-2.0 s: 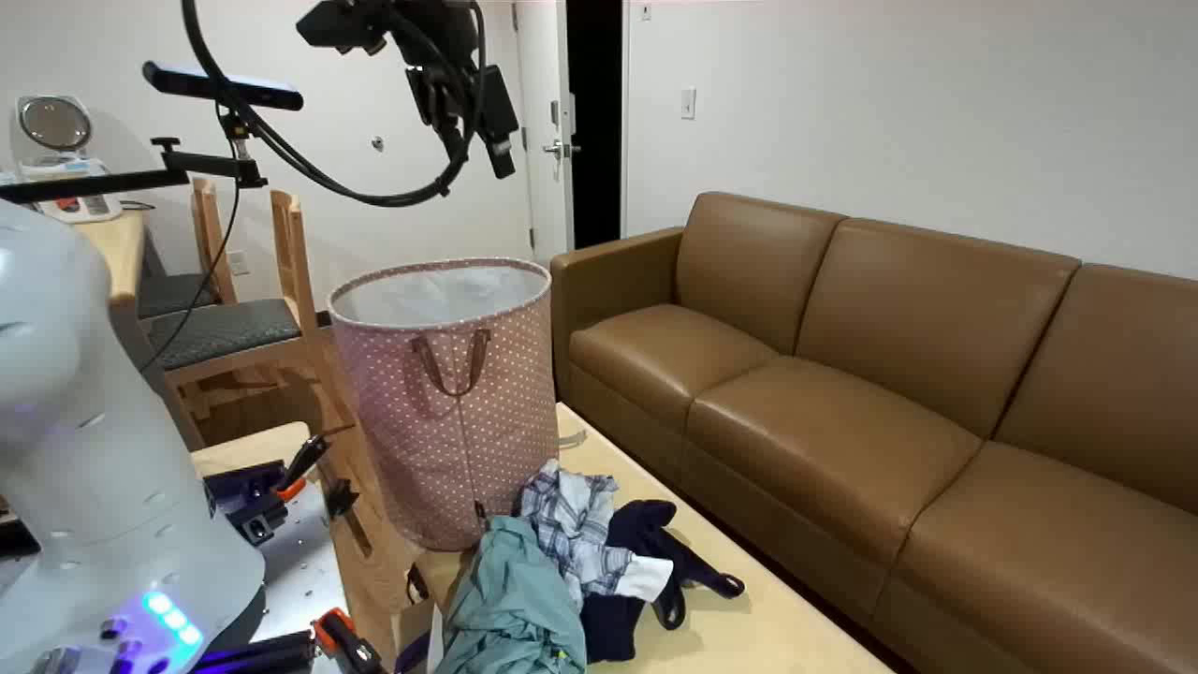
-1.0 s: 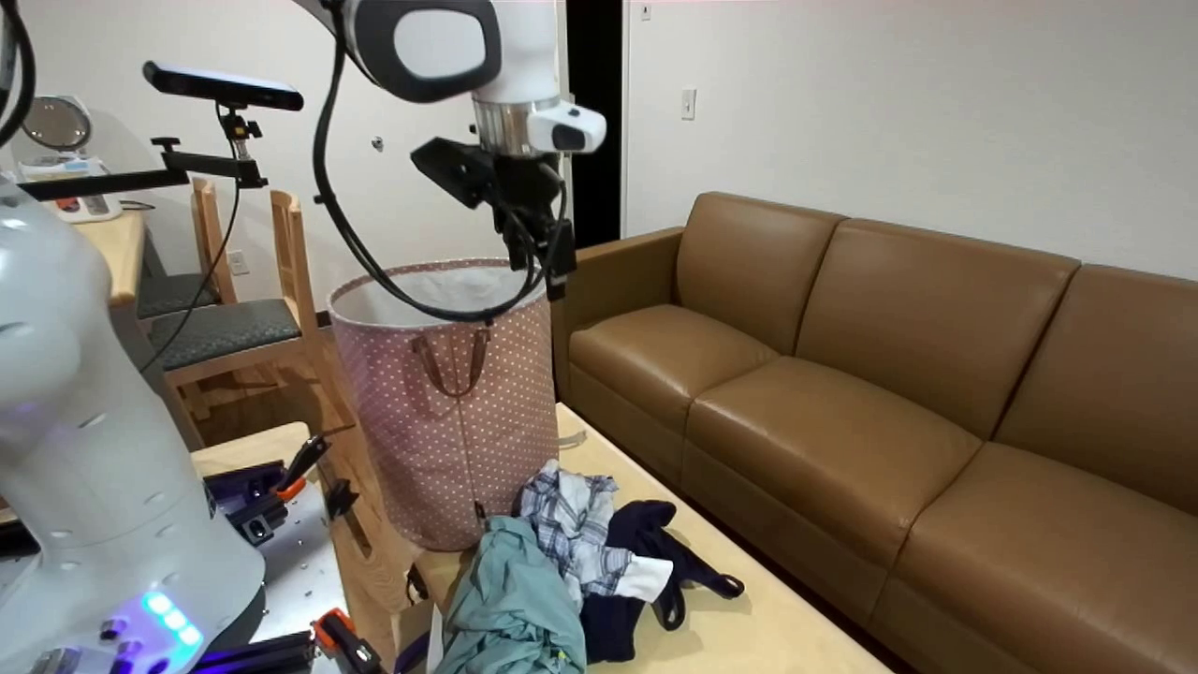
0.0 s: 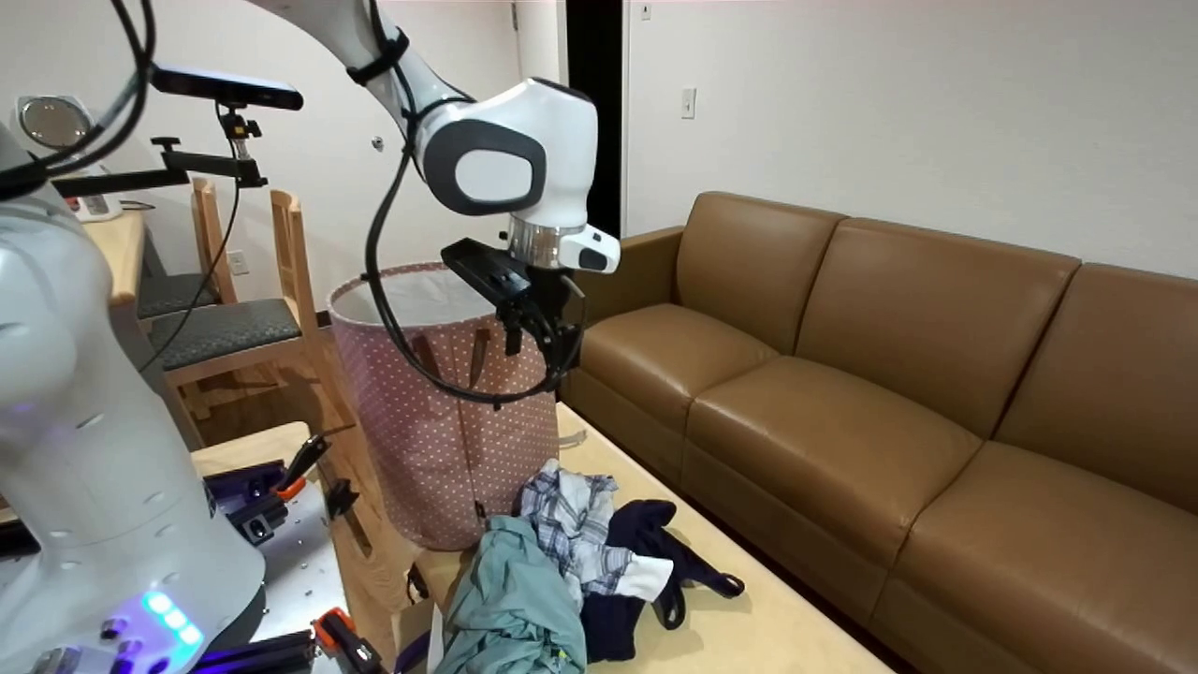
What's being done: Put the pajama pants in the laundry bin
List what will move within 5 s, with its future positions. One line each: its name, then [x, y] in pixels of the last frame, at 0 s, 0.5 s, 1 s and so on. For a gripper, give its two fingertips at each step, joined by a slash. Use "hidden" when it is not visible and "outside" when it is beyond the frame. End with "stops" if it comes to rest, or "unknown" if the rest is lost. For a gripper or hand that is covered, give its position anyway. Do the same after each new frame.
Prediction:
plaid pajama pants: [577, 541] [577, 541] [577, 541] [577, 541] [577, 541] [577, 543] [577, 543] [577, 542] [577, 536] [566, 531] [551, 512]
sage green garment: [511, 610] [511, 610] [511, 610] [511, 610] [511, 610] [511, 610] [511, 610] [510, 611] [508, 615] [472, 630] hidden
gripper: [550, 389]/[514, 357] [546, 453]/[514, 420] [541, 489]/[509, 456] [553, 493]/[519, 461] [570, 532]/[536, 501] [569, 549]/[541, 524] [562, 545]/[550, 535] [555, 534]/[552, 532] [548, 501]/[545, 499] [537, 464]/[534, 462] [549, 443]/[546, 441]

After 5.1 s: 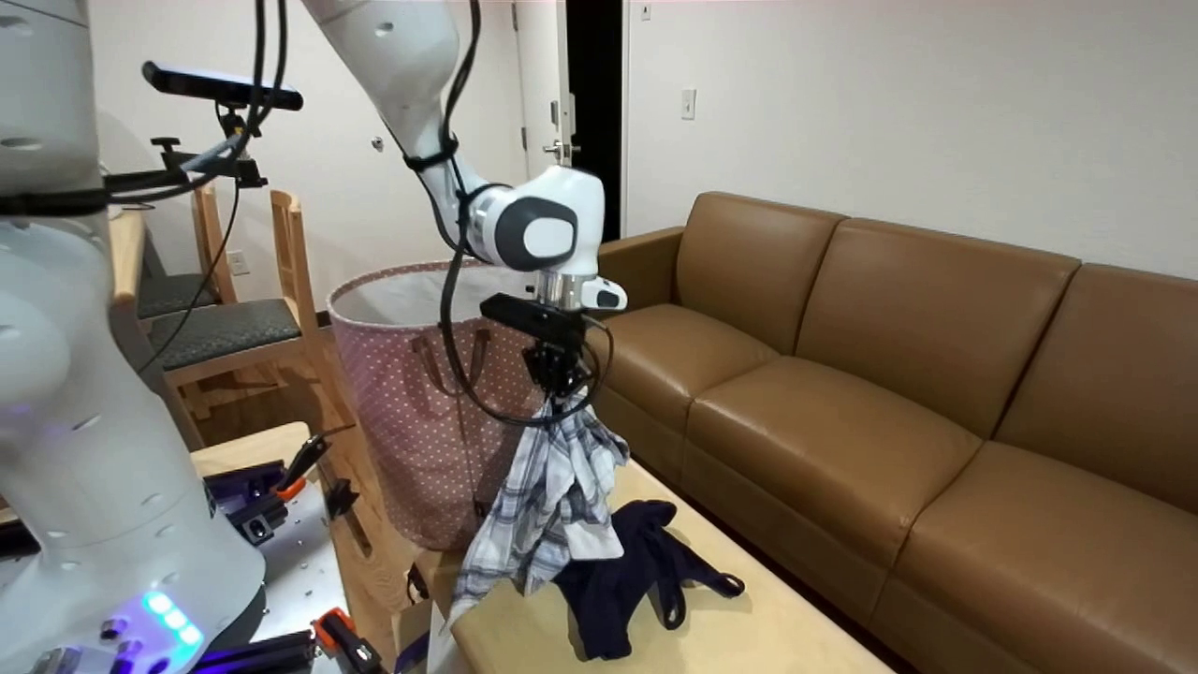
plaid pajama pants: [547, 505] [542, 462] [535, 429] [549, 315] [528, 301] [493, 254] [453, 217] [435, 219] [444, 243] [481, 311] [461, 356]
gripper: [554, 419]/[551, 418] [541, 346]/[537, 345] [540, 321]/[537, 321] [498, 200]/[494, 201] [486, 184]/[483, 185] [438, 125]/[435, 127] [391, 86]/[388, 88] [362, 77]/[359, 79] [450, 125]/[447, 127] [477, 231]/[473, 231] [464, 299]/[461, 299]

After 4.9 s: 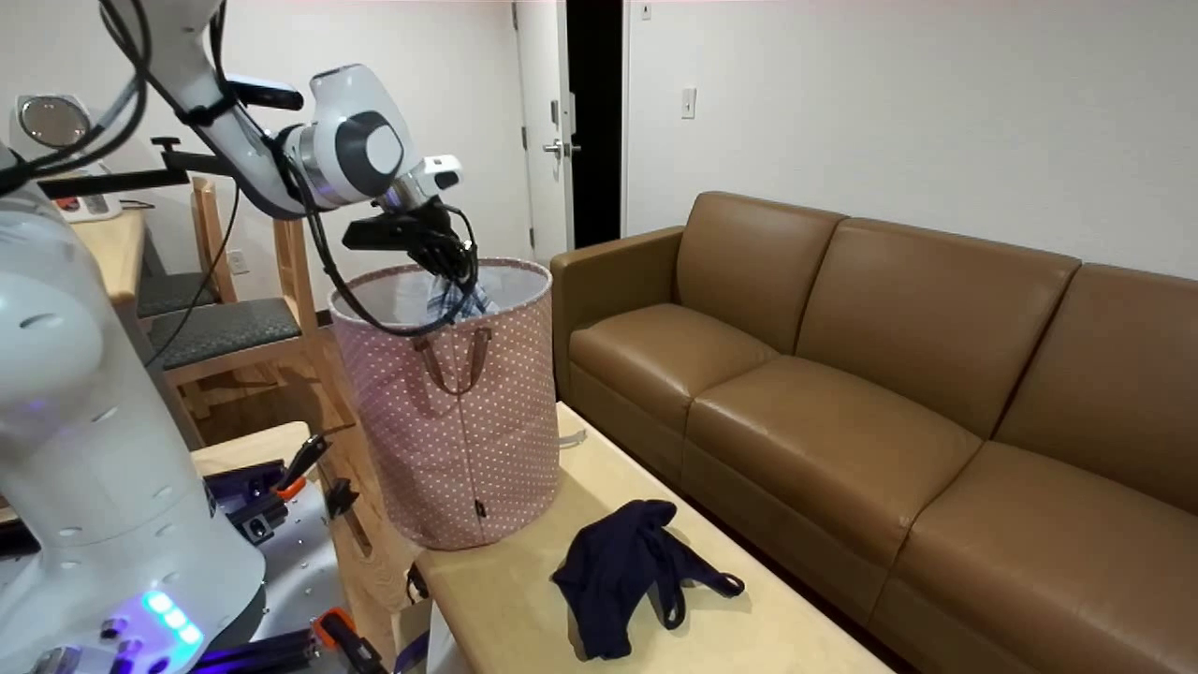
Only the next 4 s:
plaid pajama pants: [461, 356] hidden hidden [449, 386] stops
gripper: [467, 292]/[464, 292] [467, 323]/[464, 323] [457, 352]/[453, 352] [478, 346]/[457, 345] [483, 301]/[451, 299] [478, 240]/[447, 240] [495, 223]/[466, 220] [509, 257]/[480, 246] [512, 264]/[483, 252]

